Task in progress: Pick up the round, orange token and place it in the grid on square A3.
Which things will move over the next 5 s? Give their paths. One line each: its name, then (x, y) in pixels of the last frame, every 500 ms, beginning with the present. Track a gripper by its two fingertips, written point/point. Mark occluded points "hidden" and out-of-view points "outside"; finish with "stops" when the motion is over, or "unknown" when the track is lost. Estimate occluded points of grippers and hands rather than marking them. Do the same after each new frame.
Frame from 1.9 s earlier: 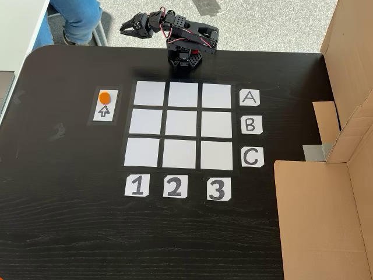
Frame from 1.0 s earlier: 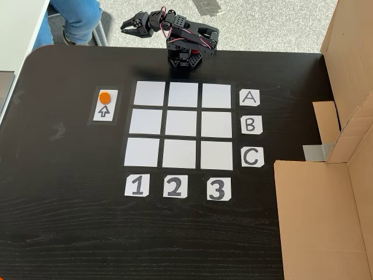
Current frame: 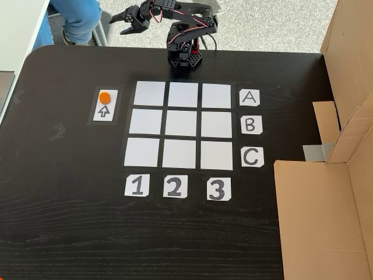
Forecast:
round orange token: (104, 98) (104, 98) (104, 98) (104, 98) (104, 98) (104, 98) (104, 98) (104, 98) (104, 98) (105, 97) (107, 89)
gripper: (120, 34)/(110, 26) (115, 34)/(97, 27) (112, 50)/(93, 50) (110, 62)/(92, 67) (110, 70)/(94, 79) (106, 77)/(93, 88) (106, 82)/(94, 96) (108, 88)/(97, 104) (111, 92)/(101, 110) (107, 96)/(103, 101) (106, 94)/(102, 100)

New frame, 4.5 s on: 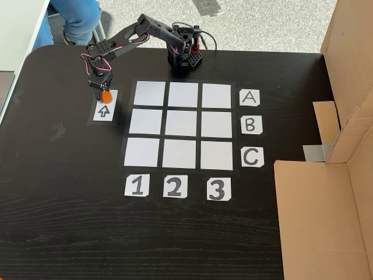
round orange token: (105, 97) (107, 89) (108, 81) (110, 73) (142, 76) (175, 79) (194, 80) (207, 81) (211, 87) (211, 90) (213, 92)
gripper: (107, 96)/(103, 101) (106, 94)/(102, 100) (99, 81)/(96, 87) (107, 73)/(106, 78) (137, 78)/(140, 83) (171, 82)/(178, 85) (193, 84)/(201, 84) (204, 87)/(212, 85) (207, 92)/(215, 91) (207, 96)/(214, 95) (209, 98)/(224, 96)

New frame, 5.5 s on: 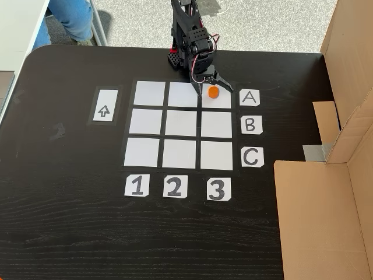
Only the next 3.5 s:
gripper: (201, 96)/(229, 97) (169, 90)/(187, 91) (107, 40)/(106, 40) (105, 22)/(105, 22) (120, 28)/(120, 28) stops

